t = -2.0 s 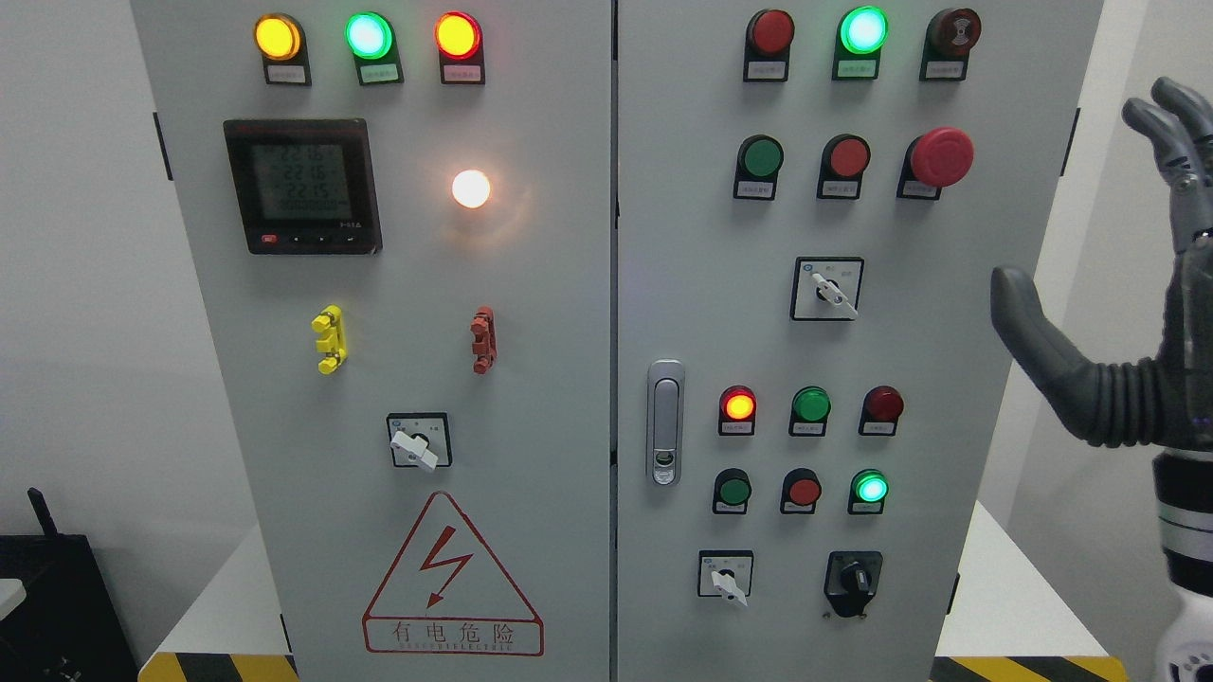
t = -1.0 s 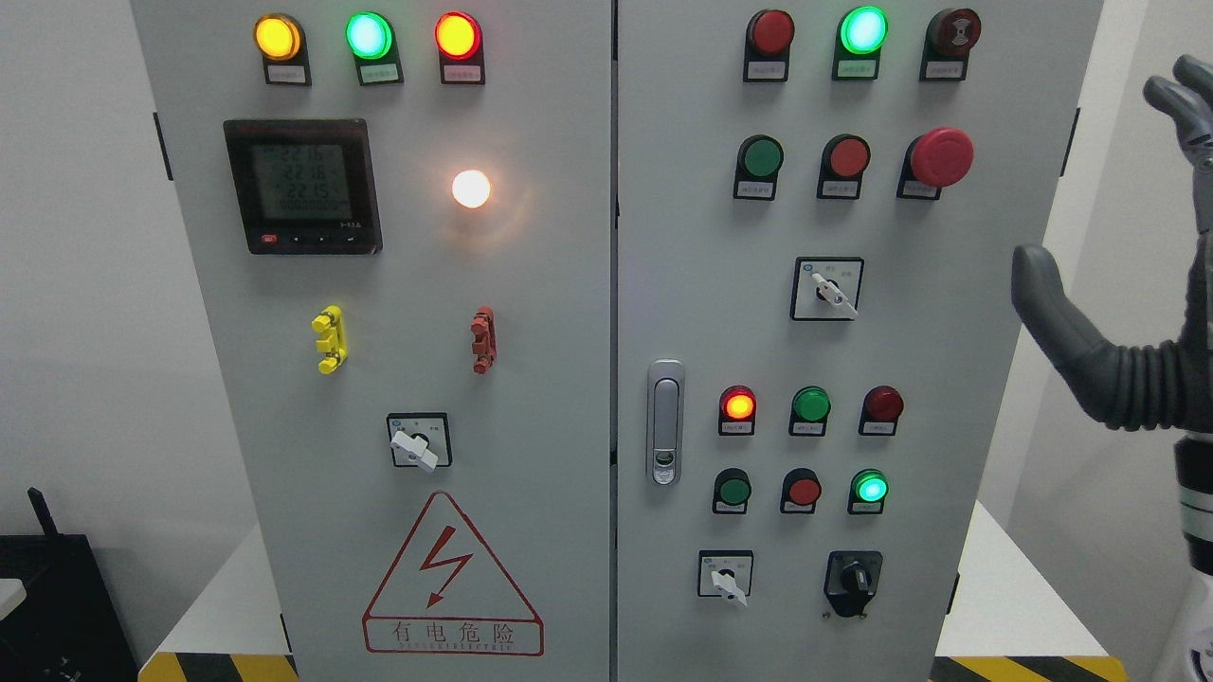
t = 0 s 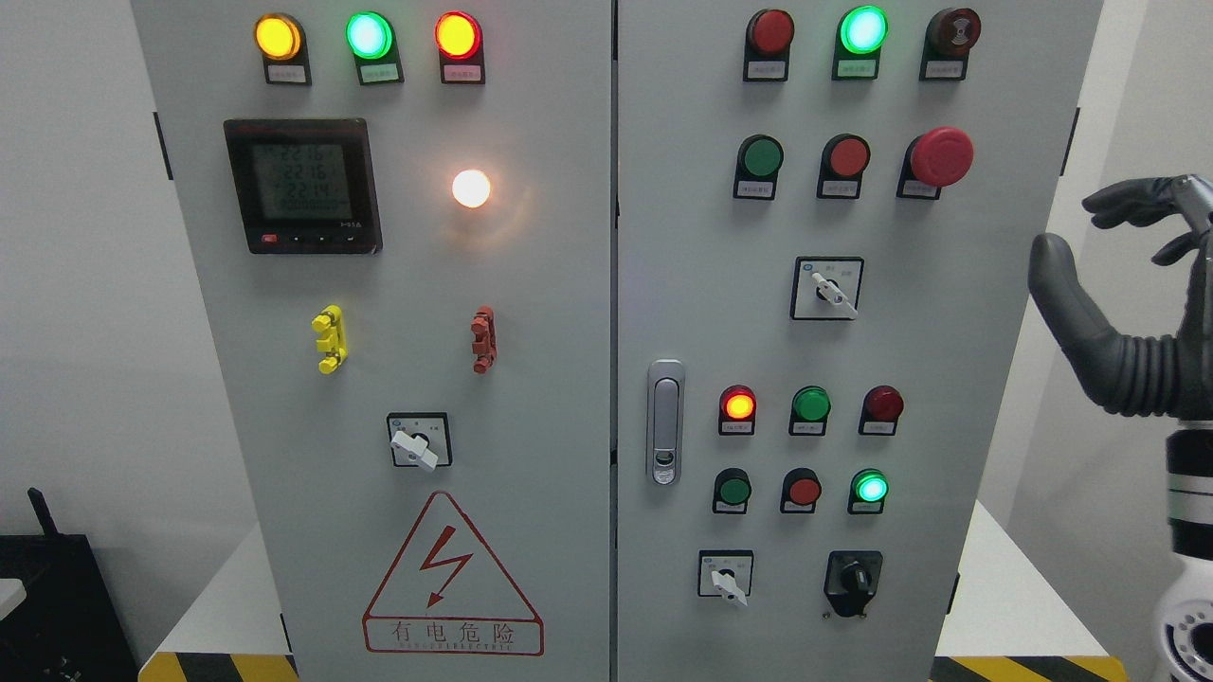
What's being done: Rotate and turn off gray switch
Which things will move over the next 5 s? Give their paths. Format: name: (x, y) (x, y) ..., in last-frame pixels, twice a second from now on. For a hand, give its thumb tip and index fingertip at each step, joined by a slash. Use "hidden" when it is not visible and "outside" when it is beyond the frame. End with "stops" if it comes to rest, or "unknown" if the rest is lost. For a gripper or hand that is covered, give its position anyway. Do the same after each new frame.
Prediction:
gray five-fingered robot hand: (1046, 241)/(1088, 203) (976, 271)/(1026, 259) (934, 287)/(984, 278) (891, 304)/(942, 297) (862, 308)/(913, 303) (842, 304)/(894, 300) (821, 300)/(874, 296) (808, 303)/(863, 296) (800, 305)/(855, 294) stops

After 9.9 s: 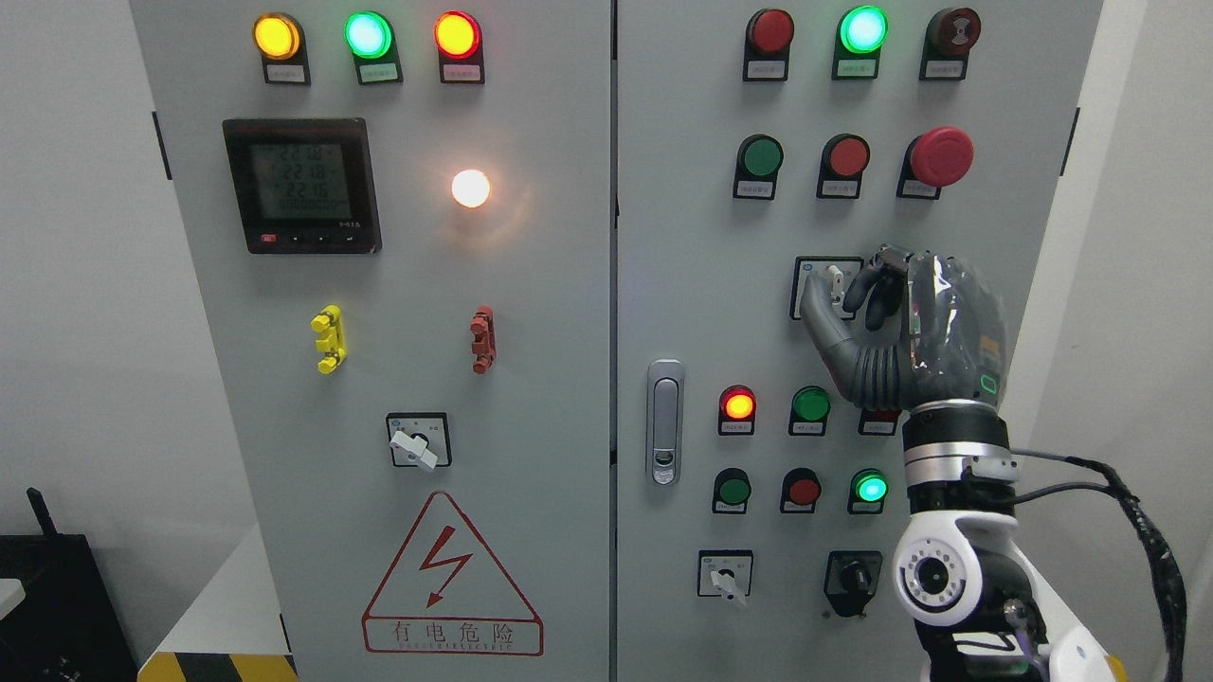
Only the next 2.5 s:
gray five-fingered robot hand: (811, 278)/(847, 305) (823, 283)/(859, 296) (832, 335)/(862, 310) (839, 421)/(883, 330) (857, 463)/(933, 314) (866, 466)/(957, 305)

